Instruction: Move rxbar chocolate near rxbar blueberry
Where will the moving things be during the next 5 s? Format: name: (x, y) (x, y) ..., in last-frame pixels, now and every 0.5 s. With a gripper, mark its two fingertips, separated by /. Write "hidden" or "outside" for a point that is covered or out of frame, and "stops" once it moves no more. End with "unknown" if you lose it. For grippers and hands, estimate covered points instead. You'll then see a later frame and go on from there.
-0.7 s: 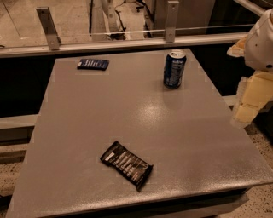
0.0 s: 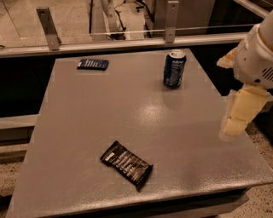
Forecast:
black chocolate RXBAR: (127, 165) (127, 165) (127, 165) (127, 165) (127, 167) (128, 170) (129, 173) (135, 164) (144, 142) (146, 128) (135, 123)
robot gripper: (226, 138)/(218, 63) (176, 174)/(180, 93) (142, 192)/(155, 111) (117, 200)/(137, 123) (109, 196)/(127, 135) (108, 185)/(121, 147) (107, 175)/(115, 159) (113, 165)/(121, 150) (123, 140)/(130, 126) (126, 124)/(132, 111) (117, 118)/(123, 106)

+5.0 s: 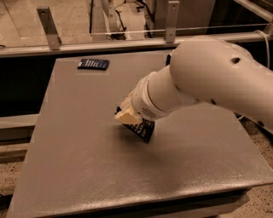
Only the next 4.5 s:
black chocolate RXBAR: (135, 123) (118, 107) (106, 92) (103, 81) (102, 77) stops
robot gripper: (117, 118)/(123, 106) (100, 103)/(106, 92) (89, 86)/(94, 78) (89, 71)/(93, 65) (89, 65)/(94, 59) (90, 64)/(95, 58) (90, 63)/(96, 57) (86, 76)/(103, 45) (90, 80)/(114, 37) (105, 76)/(131, 27)

